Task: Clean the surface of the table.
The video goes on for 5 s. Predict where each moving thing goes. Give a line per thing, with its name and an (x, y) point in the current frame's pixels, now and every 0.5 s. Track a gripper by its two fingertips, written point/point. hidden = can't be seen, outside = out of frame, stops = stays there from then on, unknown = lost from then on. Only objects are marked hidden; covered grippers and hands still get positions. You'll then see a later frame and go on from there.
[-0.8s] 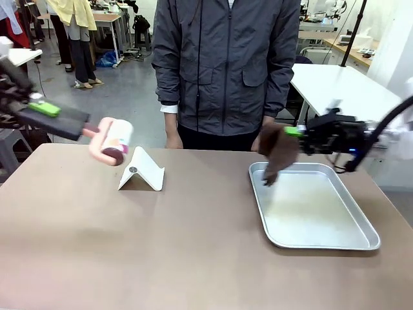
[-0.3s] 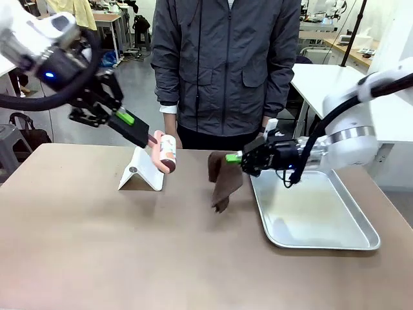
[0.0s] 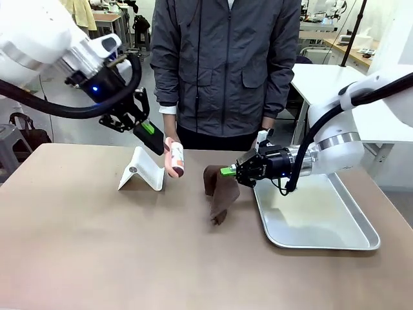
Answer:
pink lint roller with black handle: (161, 149) (161, 156) (161, 157) (155, 154) (152, 161) (149, 161) stops
brown cloth: (221, 192) (226, 190) (225, 191) (223, 194) (223, 198) (221, 201) stops
robot's left gripper: (152, 132)/(146, 136) (154, 140)/(147, 142) (154, 141)/(148, 144) (148, 139)/(142, 142) (147, 146)/(141, 149) (143, 146)/(137, 149) (143, 149)/(137, 151) (145, 146)/(133, 152) (145, 143)/(127, 152) (143, 135)/(118, 148) (135, 124)/(109, 139)
robot's right gripper: (221, 174)/(221, 173) (227, 173)/(227, 171) (225, 174)/(225, 172) (222, 176)/(222, 175) (220, 180)/(220, 179) (217, 185)/(216, 184) (217, 186)/(216, 185) (217, 187)/(217, 186) (224, 192)/(216, 177) (227, 193)/(217, 175) (234, 184)/(222, 164)

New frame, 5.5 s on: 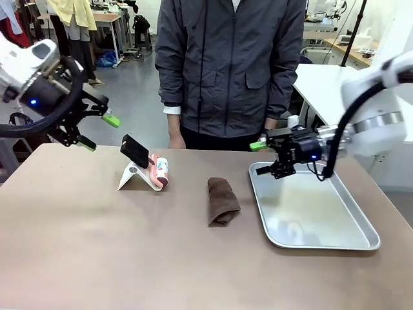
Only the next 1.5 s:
robot's left gripper: (118, 127)/(98, 148) (93, 123)/(90, 153) (82, 116)/(84, 147) (84, 115)/(84, 146)
robot's right gripper: (257, 171)/(253, 146) (290, 166)/(308, 137) (291, 169)/(308, 142) (291, 170)/(308, 142)

